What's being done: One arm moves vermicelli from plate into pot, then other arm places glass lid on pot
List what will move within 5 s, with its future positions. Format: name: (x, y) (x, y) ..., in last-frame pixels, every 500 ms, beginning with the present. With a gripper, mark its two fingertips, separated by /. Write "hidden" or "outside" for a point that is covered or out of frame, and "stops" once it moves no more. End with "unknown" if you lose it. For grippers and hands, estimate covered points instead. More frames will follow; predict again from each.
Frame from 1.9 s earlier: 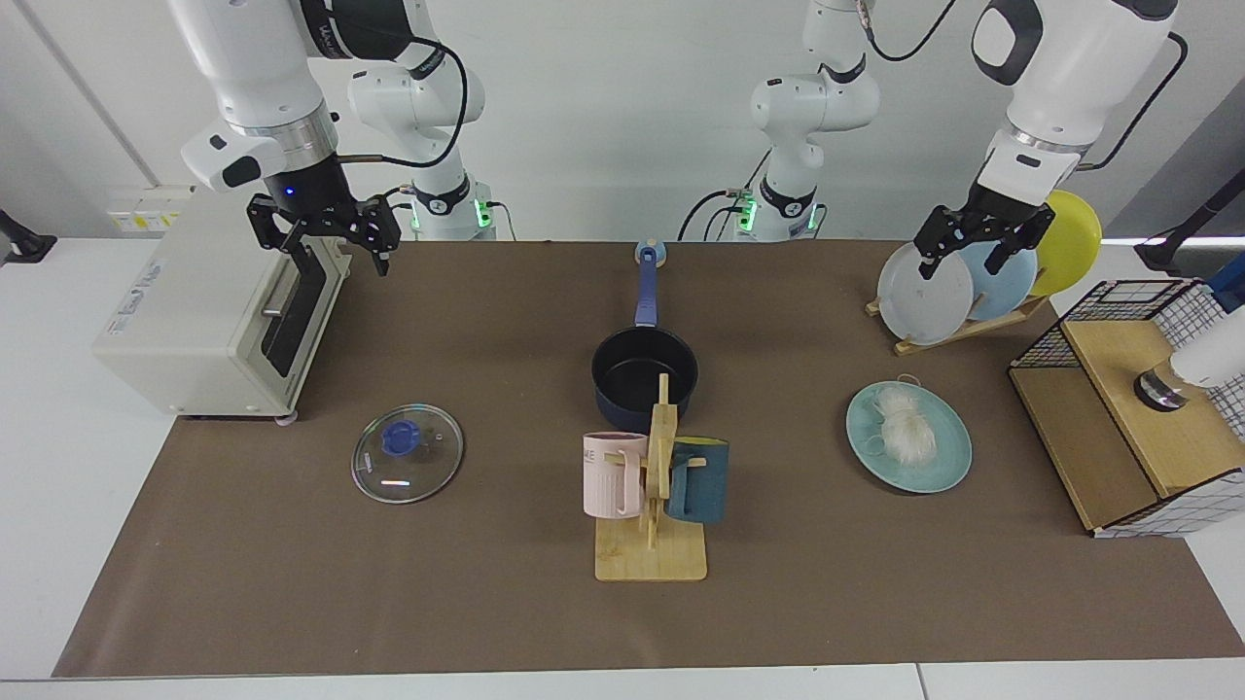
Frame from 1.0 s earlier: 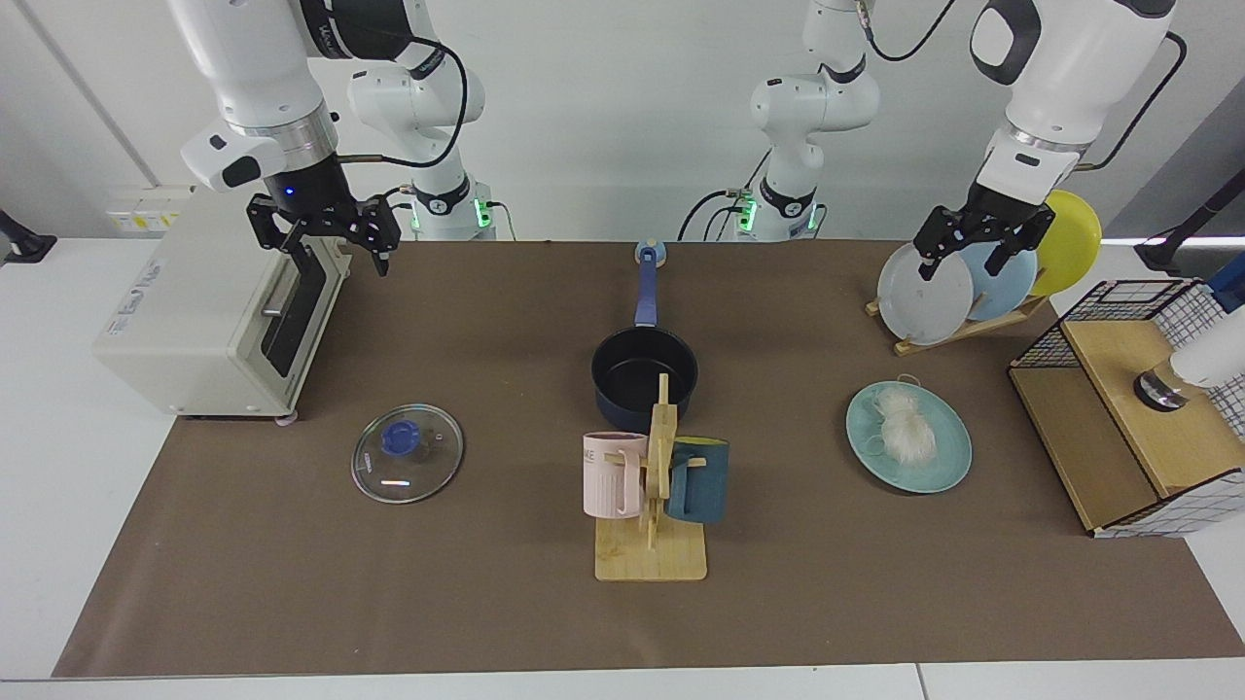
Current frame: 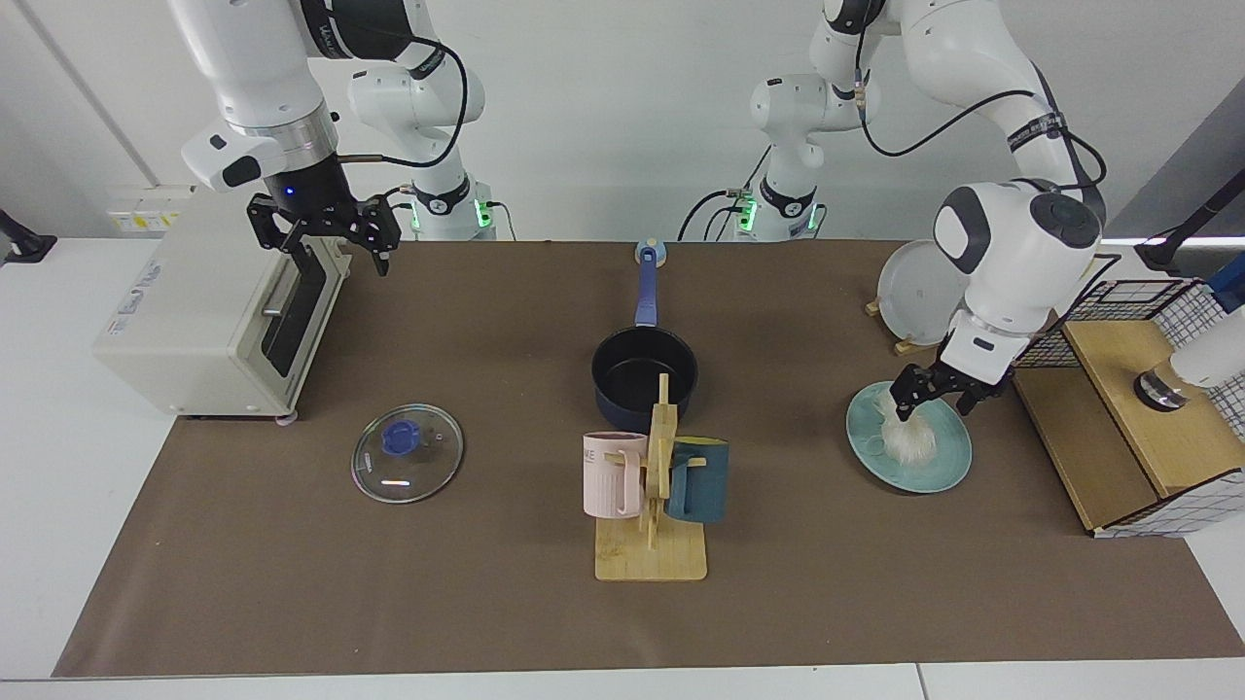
white vermicelli bundle: (905, 426) (907, 432) (908, 432) (907, 428) (905, 425) (902, 413) (844, 357) (711, 337) (677, 341) (647, 364) (635, 381)
left gripper: (302, 268)/(383, 274) (298, 268)/(379, 273) (291, 277)/(368, 281) (294, 319)/(371, 326) (326, 399)/(401, 402) (353, 448)/(421, 449) (356, 456)/(421, 451) (364, 457)/(427, 446) (366, 457)/(428, 445) (376, 453)/(420, 444) (379, 449)/(414, 442)
right gripper: (903, 418)/(963, 414) (878, 437)/(934, 433) (883, 443)/(936, 439) (890, 450)/(936, 443) (895, 449)/(925, 444) (895, 438)/(914, 436) (838, 375)/(854, 372) (700, 348)/(716, 347) (663, 346)/(679, 346) (637, 371)/(652, 373) (623, 384)/(652, 389)

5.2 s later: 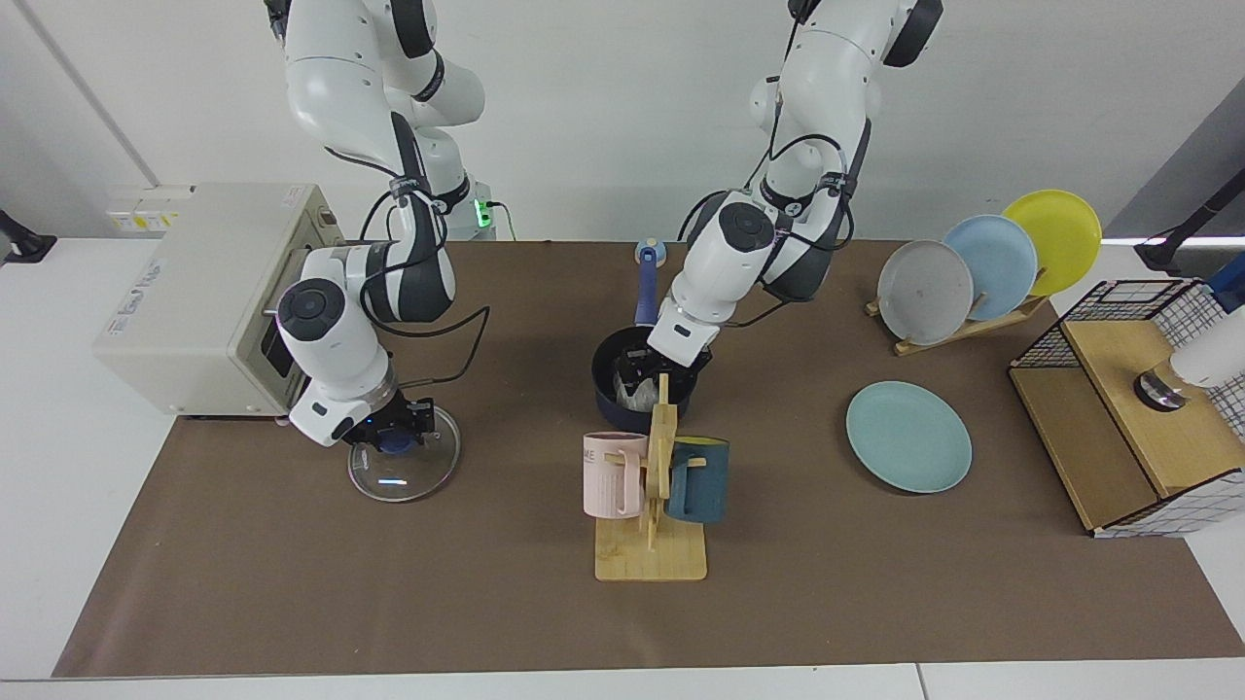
glass lid with blue knob: (403, 451) (401, 428) (472, 394) (558, 360) (615, 352) (630, 358) (642, 364) stops
left gripper: (379, 447)/(412, 441) (376, 417)/(411, 413) (451, 382)/(486, 380) (538, 346)/(573, 344) (601, 342)/(636, 340) (615, 348)/(650, 346) (624, 354)/(659, 352) (626, 356)/(661, 354) (630, 360)/(665, 358) (630, 360)/(665, 358) (616, 357)/(678, 357)
right gripper: (621, 385)/(657, 393) (689, 362)/(747, 364) (799, 322)/(863, 316) (875, 274)/(943, 274) (911, 274)/(981, 274) (909, 274)/(978, 274) (910, 274)/(980, 274) (914, 276)/(982, 274) (920, 282)/(990, 278) stops

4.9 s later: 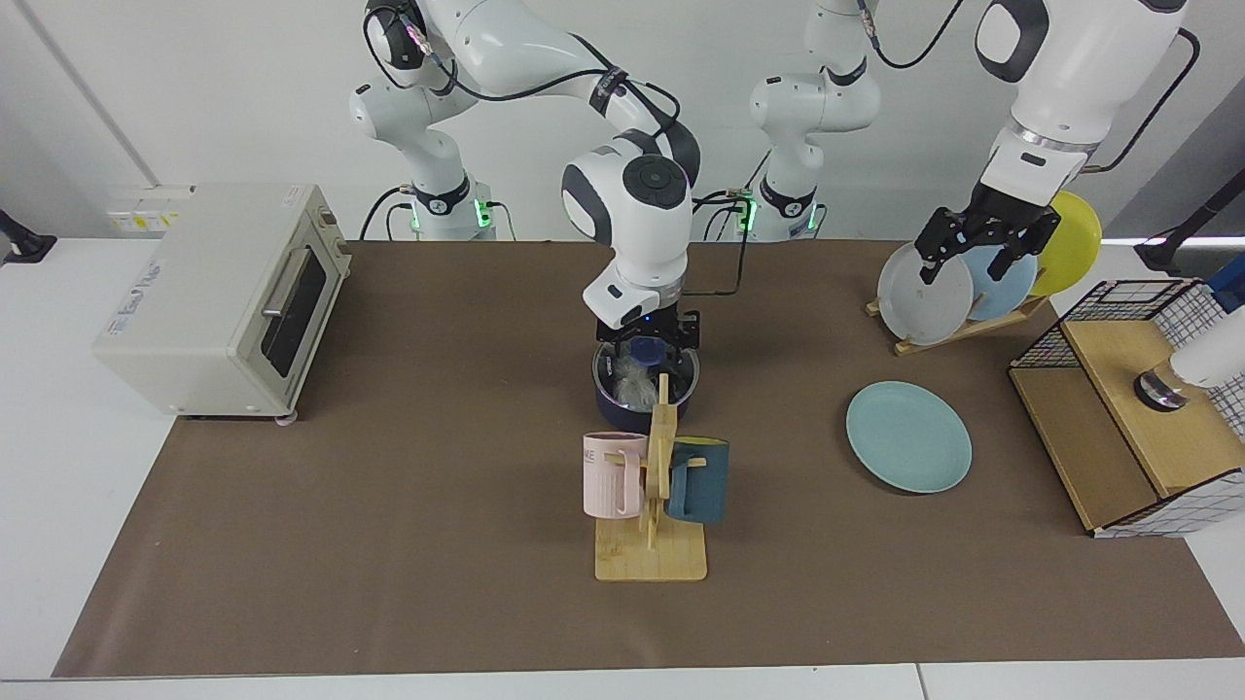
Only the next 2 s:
left gripper: (617, 358)/(677, 358) (613, 354)/(681, 354) (452, 306)/(526, 313) (312, 317)/(390, 327) (293, 310)/(368, 317)

